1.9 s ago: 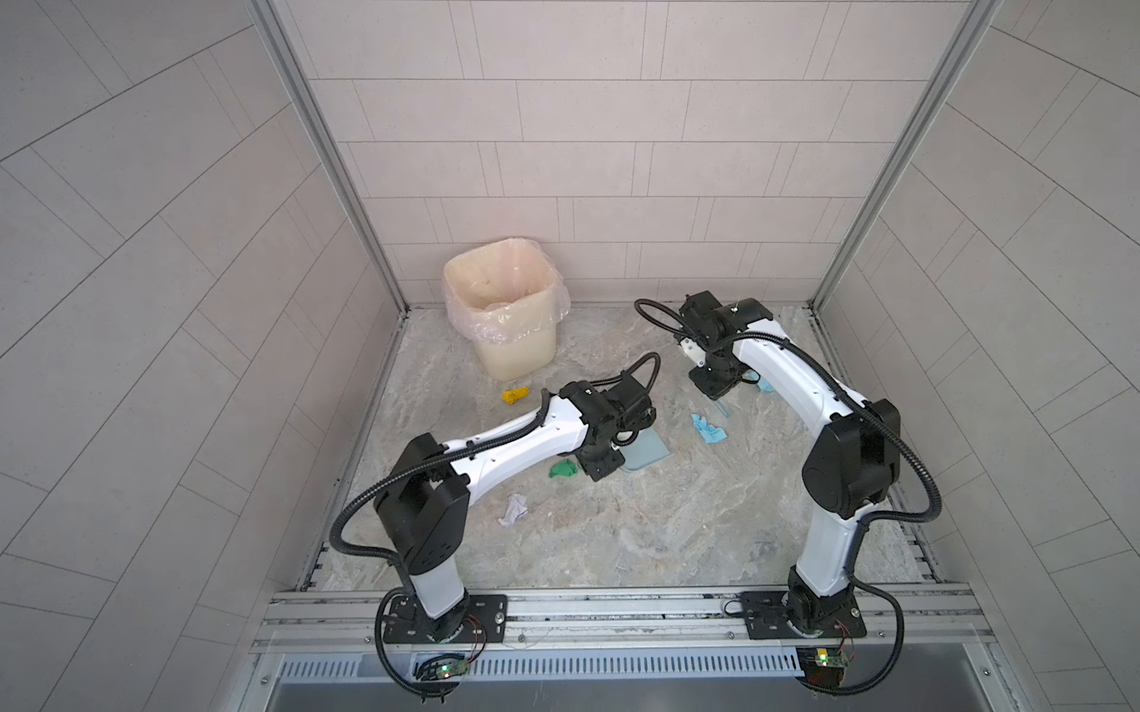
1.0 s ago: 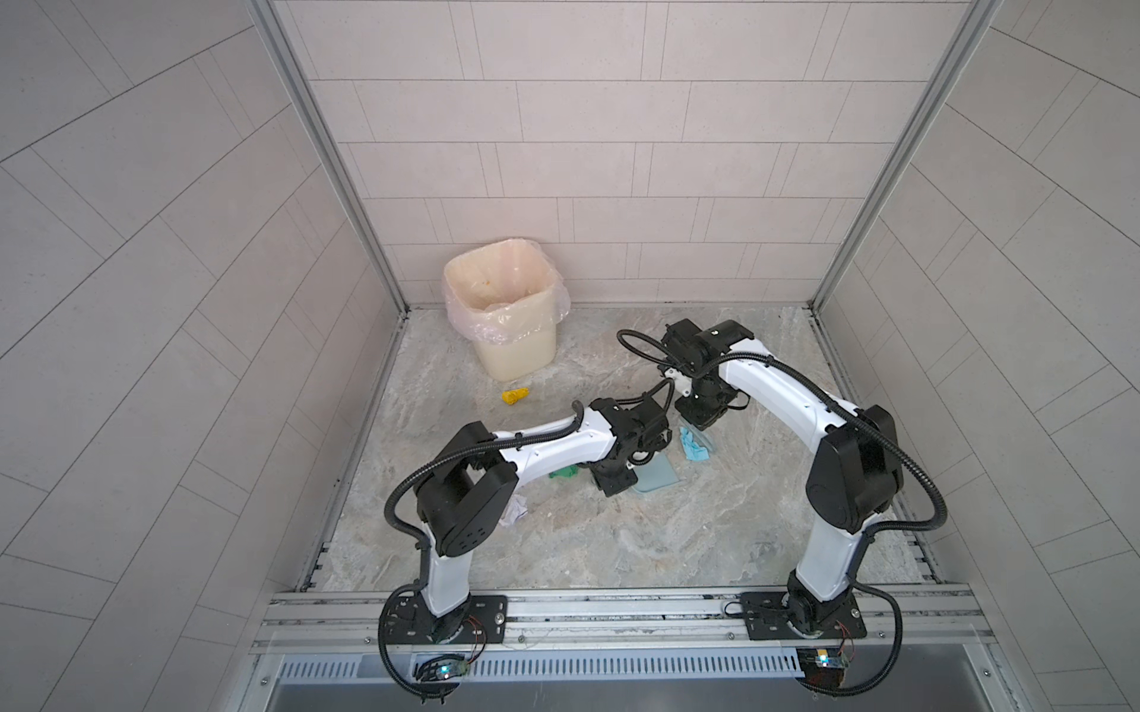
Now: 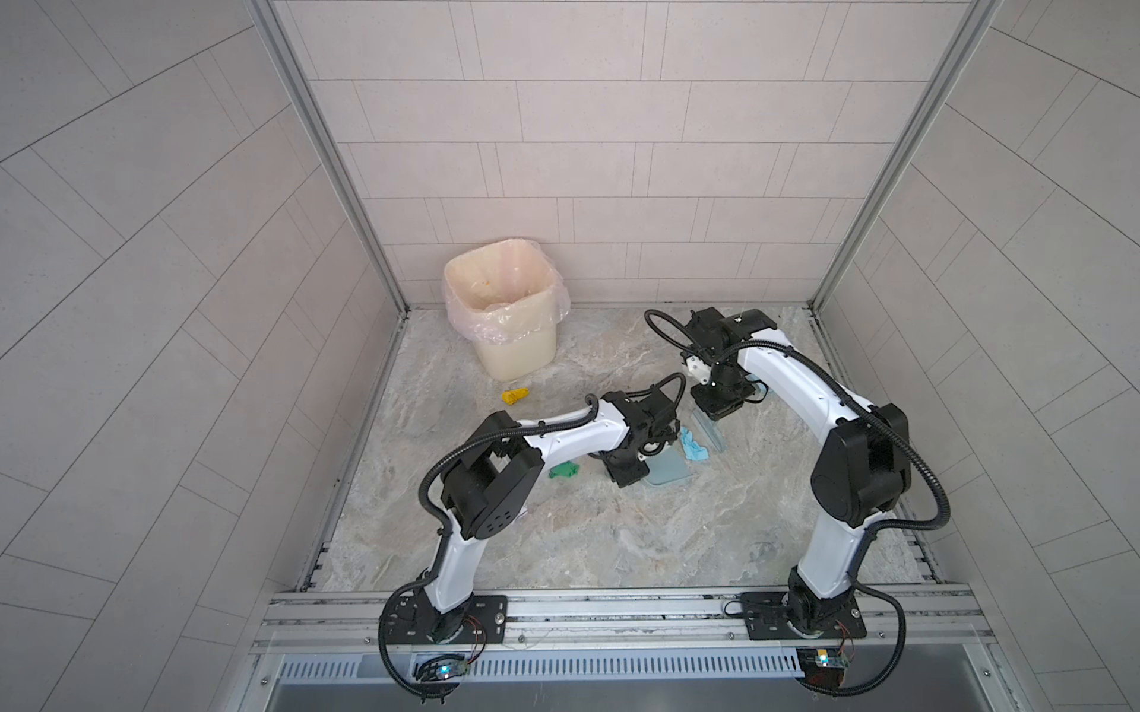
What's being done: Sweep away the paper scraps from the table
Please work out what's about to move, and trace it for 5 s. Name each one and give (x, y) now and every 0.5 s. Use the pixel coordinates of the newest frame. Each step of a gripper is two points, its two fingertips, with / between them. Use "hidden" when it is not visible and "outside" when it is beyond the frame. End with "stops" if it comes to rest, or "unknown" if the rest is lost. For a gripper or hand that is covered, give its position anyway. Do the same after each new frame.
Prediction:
grey-green dustpan: (659, 466) (658, 464) (656, 461) (655, 463) (642, 437) (598, 374) (539, 331) (479, 293) hidden (477, 265) (492, 255)
grey-green hand brush: (711, 425) (701, 431) (687, 448) (704, 438) (713, 439) (705, 441) stops
blue paper scrap: (693, 445) (688, 450) (660, 463) (650, 466) (636, 440) (593, 383) (535, 339) (475, 301) hidden hidden hidden
left gripper: (634, 466)/(639, 475) (631, 464)/(637, 473) (631, 461)/(636, 470) (631, 463)/(636, 471) (615, 441)/(620, 450) (572, 384)/(579, 392) (517, 348)/(525, 354) (462, 313)/(470, 319) (464, 292)/(471, 297) (462, 288)/(469, 295) (472, 274)/(477, 283)
right gripper: (711, 411)/(718, 415) (703, 417)/(709, 423) (693, 429)/(699, 435) (711, 422)/(715, 429) stops

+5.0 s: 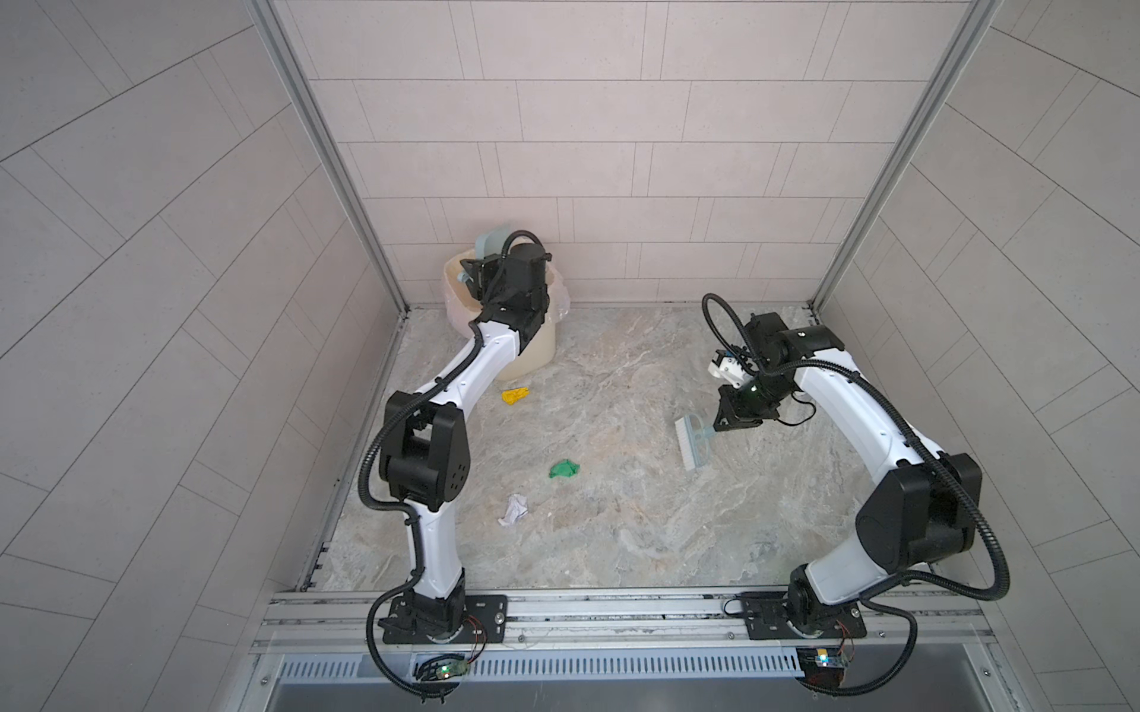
grey-green dustpan: (492, 255) (490, 251) (497, 239) (555, 289) (613, 340) (624, 367) (636, 395) (644, 423) (644, 450) (650, 459) (655, 464)
grey-green hand brush: (700, 438) (700, 438) (702, 429) hidden hidden hidden hidden (735, 383) (728, 399) (707, 410) (708, 413)
blue paper scrap: hidden hidden hidden hidden (762, 384) (754, 392) (746, 400) (733, 409) (709, 426) (700, 436) (695, 441)
left gripper: (472, 274)/(477, 283) (468, 272)/(476, 281) (476, 265)/(483, 272) (528, 314)/(535, 321) (581, 362)/(588, 369) (594, 384)/(600, 392) (606, 406)/(612, 415) (616, 429)/(622, 438) (618, 453)/(623, 462) (624, 460)/(630, 469) (630, 464)/(636, 473)
right gripper: (714, 424)/(718, 431) (714, 424)/(718, 431) (714, 417)/(718, 424) (744, 392)/(750, 397) (768, 369)/(777, 371) (754, 374)/(763, 375) (740, 379)/(749, 378) (728, 384)/(736, 383) (720, 393)/(729, 392) (704, 402)/(712, 403) (707, 404)/(714, 405)

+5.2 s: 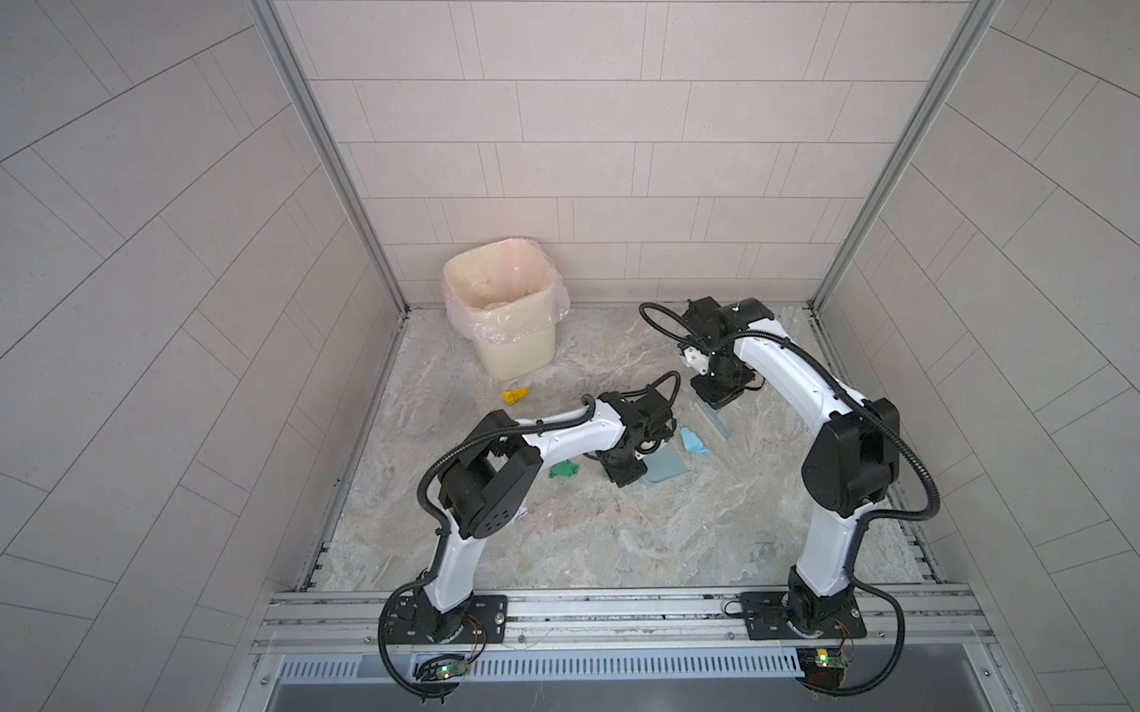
grey-green dustpan: (657, 465) (661, 463) (661, 463) (660, 465) (641, 448) (577, 372) (513, 296) (494, 277) (487, 271) stops
grey-green hand brush: (714, 411) (708, 417) (690, 434) (691, 441) (710, 426) (708, 430) (706, 434) (704, 436) stops
blue paper scrap: (695, 441) (689, 443) (671, 453) (661, 464) (644, 443) (579, 370) (514, 298) hidden hidden hidden hidden
left gripper: (632, 465)/(638, 473) (636, 463)/(641, 472) (636, 464)/(641, 472) (635, 466)/(641, 475) (618, 451)/(624, 460) (556, 385)/(563, 392) (493, 319)/(502, 325) (475, 301)/(484, 306) (468, 294)/(476, 300) (461, 287)/(468, 294) (463, 285)/(470, 293)
right gripper: (712, 402)/(720, 404) (706, 406)/(713, 410) (693, 417)/(699, 422) (696, 422)/(702, 428) (718, 414)/(723, 421) (717, 417)/(721, 424) (716, 419)/(720, 427) stops

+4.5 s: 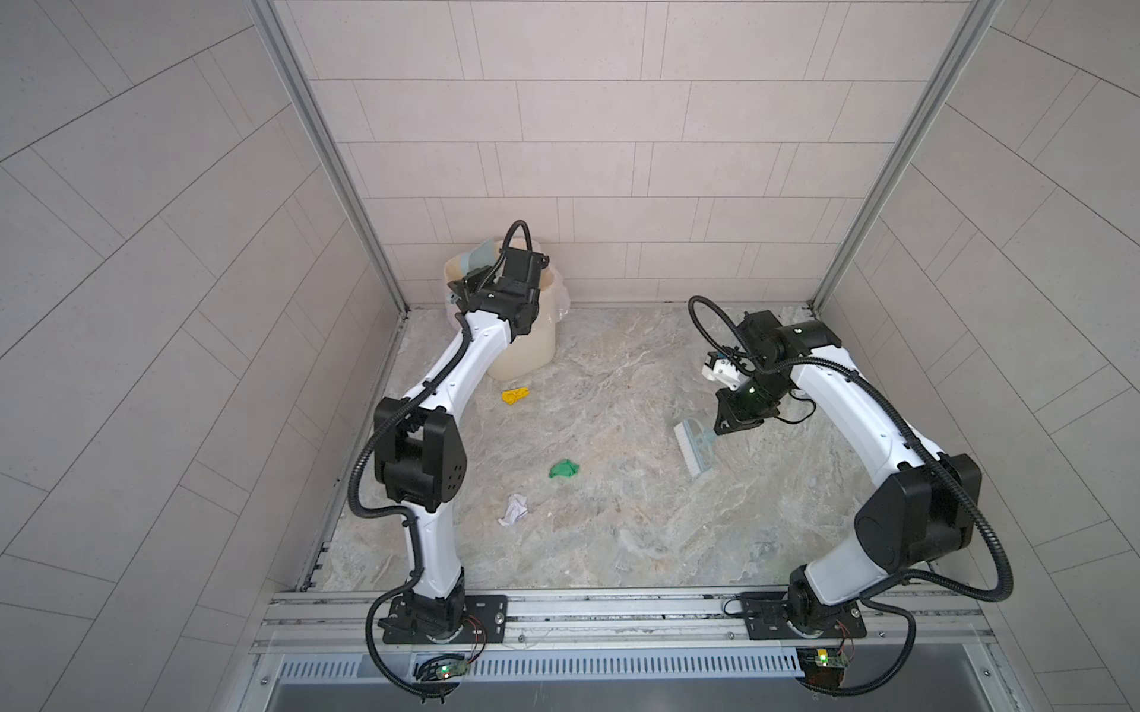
grey-green dustpan: (479, 265) (483, 264) (487, 262) (490, 262) hidden hidden (583, 305) (614, 355) (638, 396) (640, 403) (648, 427)
grey-green hand brush: (702, 441) (700, 441) (698, 440) (696, 440) (696, 440) (704, 433) (730, 409) hidden hidden (764, 383) (739, 403)
white paper scrap: hidden hidden hidden hidden hidden hidden hidden hidden (797, 385) (763, 401) (724, 425)
left gripper: (461, 287)/(468, 294) (463, 285)/(470, 293) (465, 284)/(473, 292) (469, 284)/(476, 293) (474, 286)/(481, 294) (492, 296)/(499, 303) (552, 335)/(559, 342) (583, 375)/(590, 382) (608, 408)/(615, 416) (610, 412)/(617, 421) (619, 432)/(625, 441)
right gripper: (714, 427)/(718, 434) (713, 427)/(717, 434) (712, 426)/(715, 433) (711, 425)/(714, 433) (711, 425)/(714, 433) (717, 420)/(720, 427) (748, 393)/(750, 400) (773, 367)/(779, 369) (788, 349)/(797, 349) (756, 373)/(765, 372) (732, 389)/(741, 389)

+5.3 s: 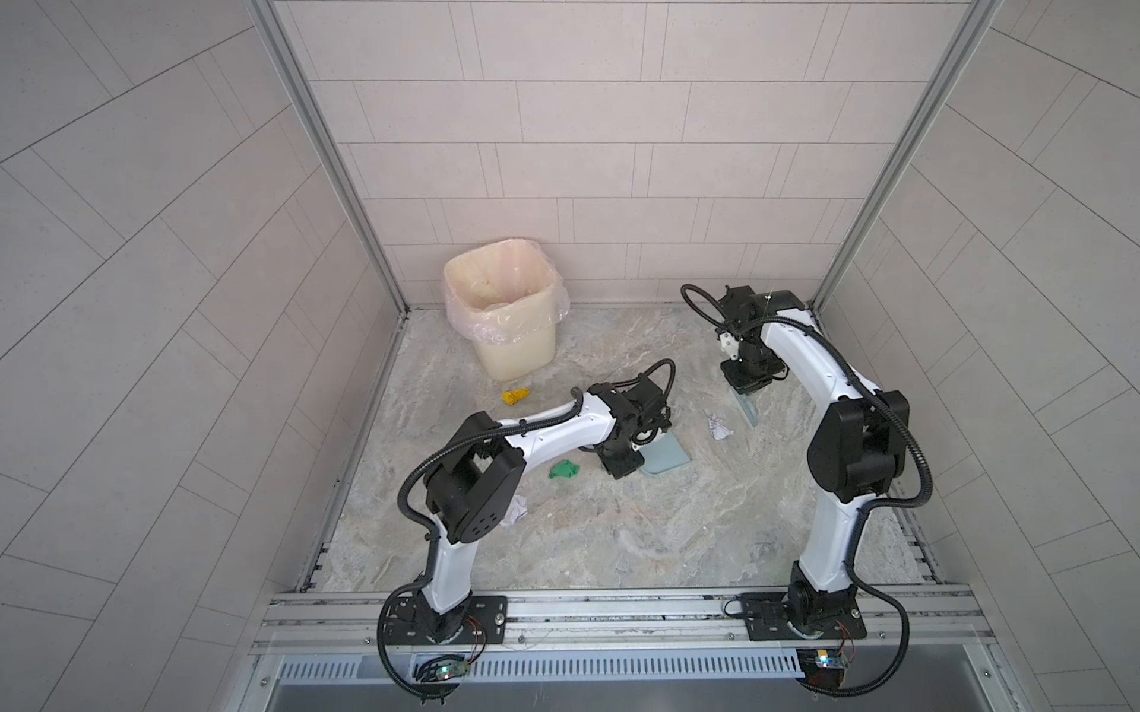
grey-green dustpan: (657, 454) (654, 457) (661, 457) (662, 458) (664, 459) (662, 461) (657, 448) (611, 375) (533, 307) (491, 279) (485, 266)
grey-green hand brush: (746, 401) (712, 415) (718, 411) (704, 423) (690, 435) (689, 444) (714, 425) stops
white paper scrap: (720, 427) (705, 434) (696, 441) (684, 447) (672, 453) (663, 460) (657, 450) (608, 378) (530, 311) hidden hidden
left gripper: (631, 456)/(636, 465) (629, 459)/(634, 468) (636, 457)/(641, 466) (637, 457)/(643, 466) (639, 457)/(644, 466) (637, 460)/(642, 469) (630, 452)/(636, 461) (583, 389)/(590, 397) (509, 331)/(518, 337) (473, 305)/(482, 310) (466, 290)/(475, 297)
right gripper: (737, 388)/(746, 388) (712, 404)/(720, 406) (718, 399)/(725, 401) (706, 408)/(713, 412) (694, 418)/(701, 423) (695, 424)/(701, 430) (722, 413)/(726, 419) stops

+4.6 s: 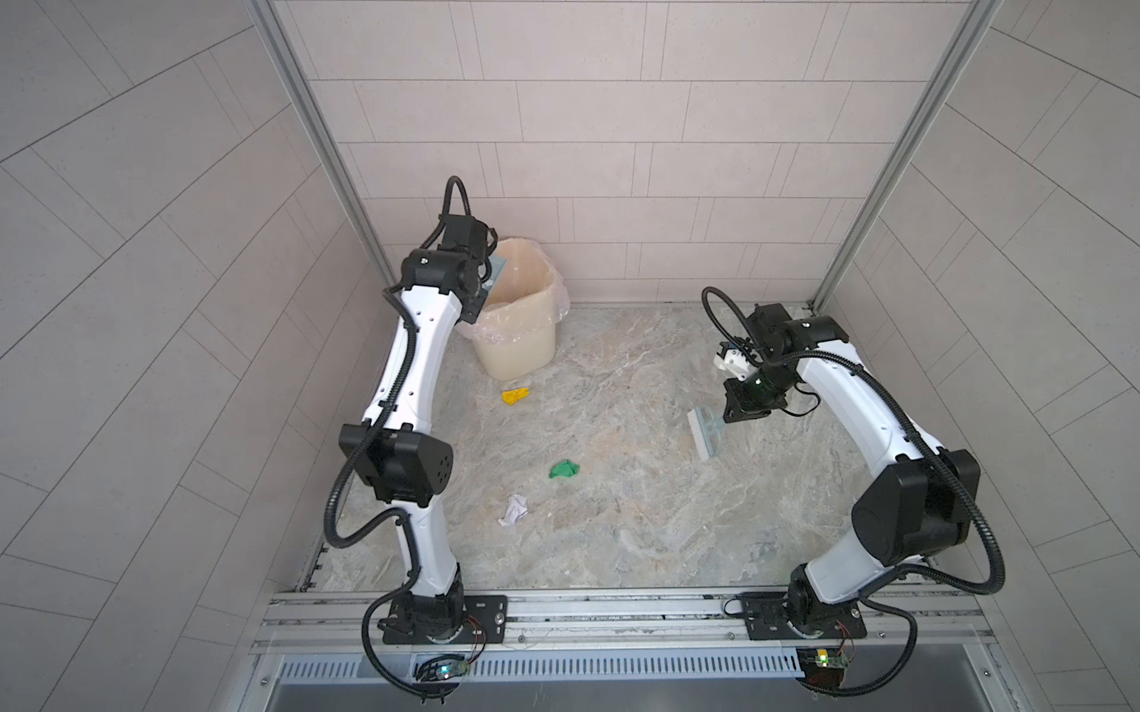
grey-green dustpan: (484, 276) (485, 264) (486, 252) (485, 246) (484, 256) (490, 293) (507, 323) (541, 352) (581, 401) (614, 461) (625, 482)
grey-green hand brush: (711, 429) (708, 430) (706, 431) (687, 432) (644, 440) (574, 456) (555, 458) (614, 456) (668, 444) (690, 423) (688, 411)
green paper scrap: (563, 468) (563, 468) (563, 468) (563, 468) (563, 468) (563, 468) (565, 469) (615, 457) (654, 446) stops
left gripper: (468, 301)/(477, 306) (466, 288)/(474, 295) (464, 275)/(471, 284) (463, 272)/(470, 280) (467, 287)/(474, 292) (479, 328)/(488, 332) (494, 361)/(503, 364) (522, 385)/(531, 390) (557, 423)/(565, 430) (588, 469)/(594, 478) (600, 488)/(606, 497)
right gripper: (723, 415)/(727, 422) (722, 416)/(725, 423) (720, 416)/(724, 423) (702, 418)/(706, 426) (662, 426)/(666, 433) (593, 439)/(598, 446) (567, 444)/(572, 450) (628, 443)/(632, 449) (682, 431)/(685, 439) (698, 411)/(703, 417) (689, 401)/(696, 404)

